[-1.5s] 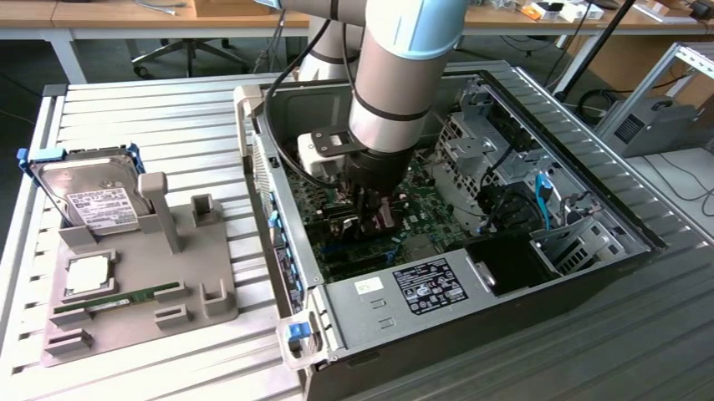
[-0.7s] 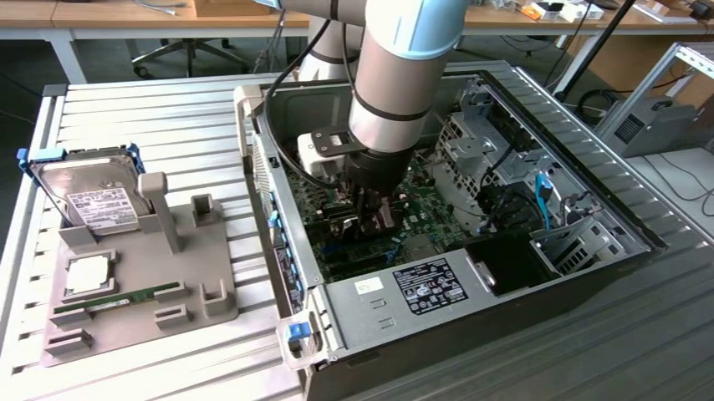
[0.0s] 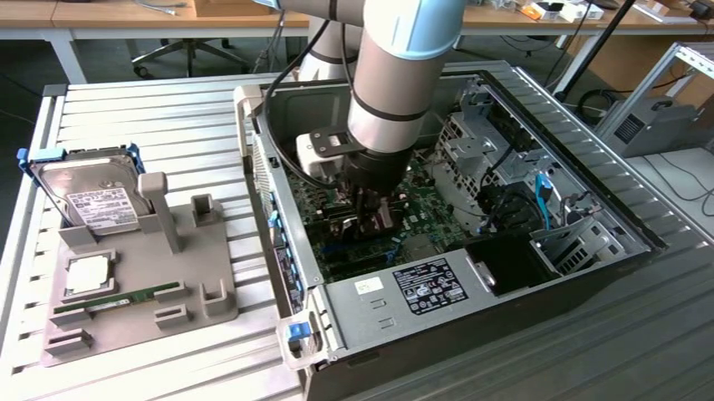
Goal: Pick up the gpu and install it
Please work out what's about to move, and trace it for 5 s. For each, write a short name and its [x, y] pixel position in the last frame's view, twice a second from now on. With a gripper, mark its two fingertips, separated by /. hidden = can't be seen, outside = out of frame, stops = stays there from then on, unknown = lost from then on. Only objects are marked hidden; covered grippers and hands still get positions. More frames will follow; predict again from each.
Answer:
gripper: [355, 223]/[359, 234] [354, 223]/[358, 234] [354, 223]/[358, 234] [354, 223]/[358, 234] [354, 223]/[358, 234] [354, 223]/[358, 234] [354, 223]/[358, 234] [353, 221]/[359, 236] [351, 214]/[362, 242] [349, 207]/[365, 246] [349, 204]/[366, 245]

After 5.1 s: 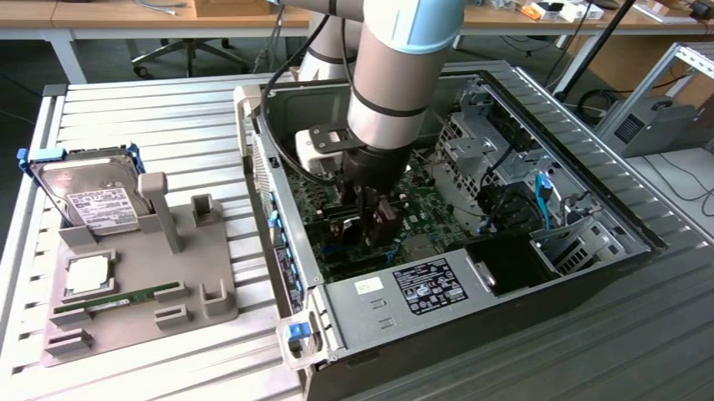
gripper: [349, 203]/[366, 244] [351, 192]/[369, 234] [355, 177]/[374, 220] [356, 169]/[376, 212] [357, 166]/[377, 210] [357, 165]/[377, 209] [357, 165]/[377, 209] [357, 165]/[377, 209] [357, 166]/[377, 209] [361, 179]/[371, 201] [365, 189]/[366, 192]

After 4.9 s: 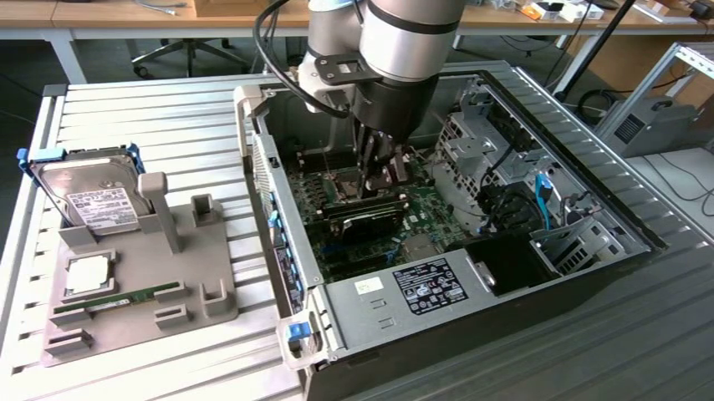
gripper: [364, 187]/[367, 194] [366, 190]/[366, 191] [365, 190]/[365, 190] [363, 187]/[363, 188] [360, 191]/[360, 191] [358, 196]/[358, 196] [357, 201]/[357, 201] stops

